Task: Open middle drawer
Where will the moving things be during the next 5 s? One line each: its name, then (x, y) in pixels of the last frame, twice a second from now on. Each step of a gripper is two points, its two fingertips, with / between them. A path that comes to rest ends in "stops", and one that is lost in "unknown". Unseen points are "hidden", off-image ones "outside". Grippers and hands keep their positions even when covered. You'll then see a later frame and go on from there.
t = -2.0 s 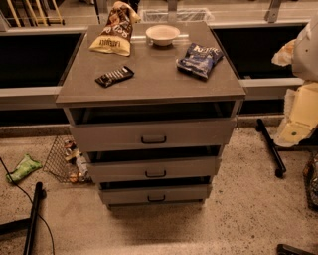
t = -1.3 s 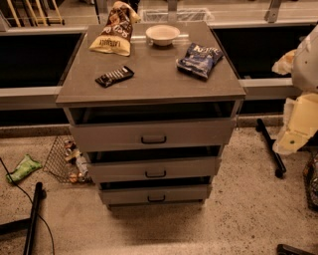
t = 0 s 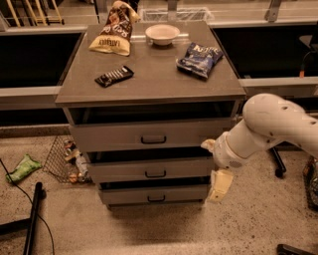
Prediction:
robot gripper: (202, 145)/(211, 200) (202, 148)/(212, 202) (200, 155)/(211, 205) (195, 161)/(209, 206) (189, 160)/(205, 202) (189, 157)/(203, 200) (186, 151)/(198, 194) (187, 151)/(194, 192) (186, 154)/(190, 188) (186, 158)/(187, 181) (185, 162)/(187, 177)

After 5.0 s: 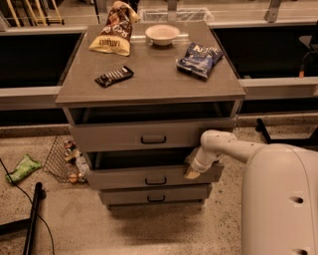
grey drawer with black handle: (155, 169) (155, 170) (155, 170) (155, 170) (155, 170) (155, 170) (155, 170) (155, 173) (155, 178) (156, 182) (156, 181)
robot gripper: (185, 162)/(187, 177) (185, 163)/(187, 179) (185, 163)/(187, 179) (185, 161)/(187, 181) (185, 155)/(189, 189) (184, 158)/(189, 197) (182, 162)/(189, 203) (182, 167)/(185, 199) (181, 179)/(184, 200) (180, 189)/(184, 201) (179, 188)/(183, 200)

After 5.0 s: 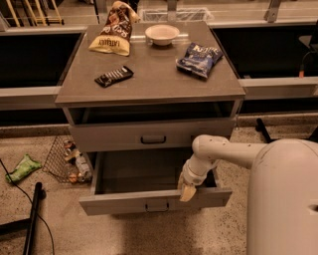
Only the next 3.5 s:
grey drawer with black handle: (156, 181) (156, 181) (156, 180) (156, 179) (156, 180) (156, 184) (157, 191) (157, 193)
robot gripper: (179, 188)/(183, 200) (178, 187)/(183, 200) (177, 182)/(181, 198) (181, 176)/(187, 214) (183, 183)/(189, 225) (183, 192)/(189, 223) (184, 205)/(192, 229) (186, 201)/(199, 235)

